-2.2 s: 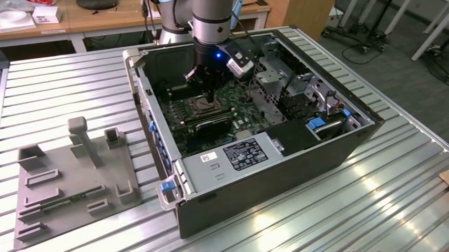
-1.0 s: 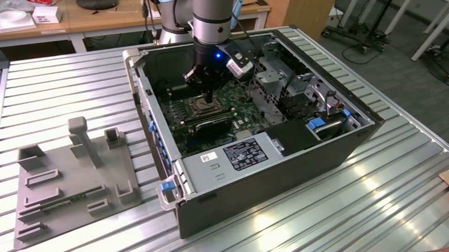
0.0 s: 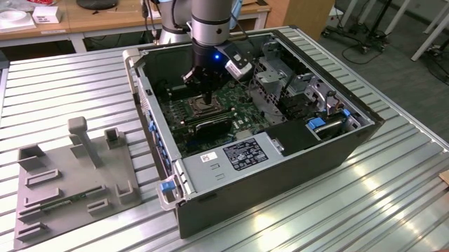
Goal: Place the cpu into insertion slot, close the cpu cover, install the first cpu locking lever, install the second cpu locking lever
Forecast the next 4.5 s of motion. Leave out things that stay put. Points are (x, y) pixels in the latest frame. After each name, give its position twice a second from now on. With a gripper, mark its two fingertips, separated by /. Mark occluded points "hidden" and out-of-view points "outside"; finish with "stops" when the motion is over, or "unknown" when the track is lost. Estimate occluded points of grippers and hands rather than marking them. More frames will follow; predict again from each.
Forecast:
gripper: (209, 104)/(208, 104) (207, 105)/(206, 105) (205, 106)/(205, 106) (205, 107)/(205, 107) (204, 108)/(204, 108) (204, 110)/(203, 110) (203, 112)/(203, 112) (202, 113)/(202, 114) stops

